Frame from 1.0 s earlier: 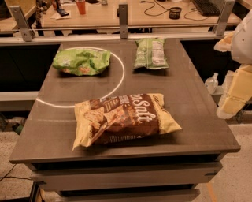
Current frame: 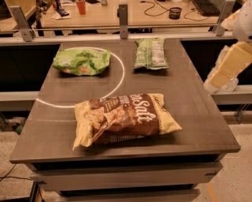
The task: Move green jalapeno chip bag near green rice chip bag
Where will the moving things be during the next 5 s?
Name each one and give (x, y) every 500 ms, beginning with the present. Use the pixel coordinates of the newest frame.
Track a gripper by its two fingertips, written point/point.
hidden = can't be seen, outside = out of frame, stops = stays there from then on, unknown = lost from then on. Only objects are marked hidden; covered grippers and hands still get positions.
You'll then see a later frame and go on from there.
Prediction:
robot gripper with yellow fingers: (209, 89)/(222, 25) (186, 59)/(217, 13) (171, 51)/(205, 16) (164, 53)/(198, 22) (164, 58)/(195, 29) (162, 62)/(192, 35) (158, 62)/(188, 36) (155, 62)/(184, 37) (148, 62)/(175, 37) (145, 65)/(169, 40) (145, 67)/(168, 42)

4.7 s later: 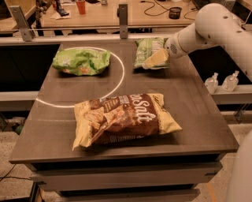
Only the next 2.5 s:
robot gripper with yellow fingers: (144, 66)/(167, 41) (145, 68)/(168, 42) (147, 67)/(168, 43) (149, 65)/(167, 45) (152, 62)/(162, 50) (149, 63)/(158, 52)

